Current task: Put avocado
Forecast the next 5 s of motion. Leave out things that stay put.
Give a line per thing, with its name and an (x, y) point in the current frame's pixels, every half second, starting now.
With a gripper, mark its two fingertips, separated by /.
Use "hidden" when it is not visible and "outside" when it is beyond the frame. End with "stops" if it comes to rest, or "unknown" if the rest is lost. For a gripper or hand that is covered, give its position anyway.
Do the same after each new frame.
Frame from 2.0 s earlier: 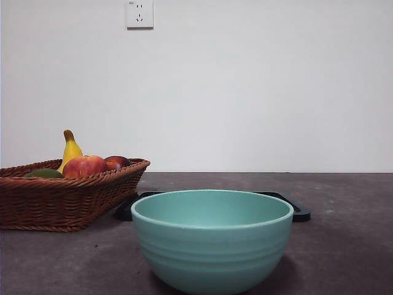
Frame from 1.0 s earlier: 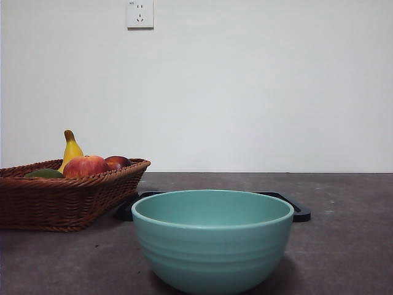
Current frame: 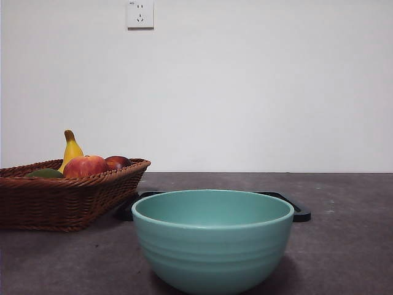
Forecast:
green avocado: (44, 185) (44, 185) (44, 185) (44, 185) (44, 185) (45, 182) (62, 152) (122, 85) (182, 120) (209, 193) (219, 223)
left gripper: outside (0, 65)/(21, 50) (10, 122)/(57, 113) (24, 171)/(72, 167) (27, 191)/(70, 190) (31, 188)/(68, 188) (52, 153)/(88, 156) (111, 89)/(153, 85) (170, 127)/(221, 122) (198, 202)/(250, 204) (205, 233)/(260, 238)

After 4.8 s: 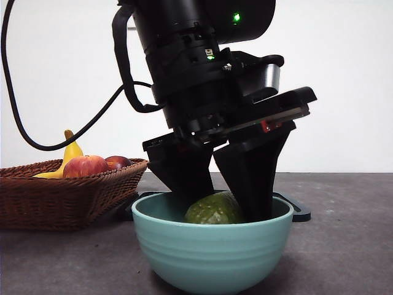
green avocado: (219, 221) (221, 227) (222, 229) (222, 229) (222, 229) (222, 229) (222, 229) (218, 210) (210, 159) (211, 176) (211, 181)
teal bowl: (212, 240) (212, 240) (212, 240) (212, 240) (212, 240) (212, 240) (212, 240) (207, 223) (204, 166) (209, 181) (210, 186)
left gripper: (208, 231)/(260, 237) (202, 236)/(260, 240) (197, 137)/(247, 125) (112, 51)/(151, 28) (15, 55)/(44, 39) (0, 52)/(27, 37) stops
right gripper: outside outside outside outside (329, 39)/(364, 90) (267, 136)/(304, 157) (235, 214)/(259, 214) (239, 198)/(248, 198) (233, 154)/(238, 154) (235, 172)/(240, 172) (234, 173)/(249, 175)

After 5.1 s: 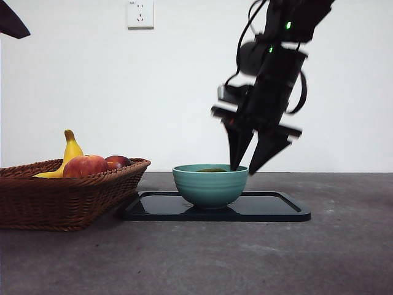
left gripper: (0, 51)/(28, 36) (0, 51)/(28, 35) (0, 50)/(29, 35) (0, 30)/(34, 15) (0, 17)/(37, 5) outside outside outside outside outside outside
right gripper: (233, 171)/(251, 175) (263, 40)/(283, 50) (320, 8)/(337, 31) (336, 6)/(345, 21) (338, 8)/(345, 17) (338, 9)/(345, 17) (338, 9)/(345, 17) (338, 9)/(345, 17) (338, 9)/(345, 17) (338, 9)/(345, 17) outside

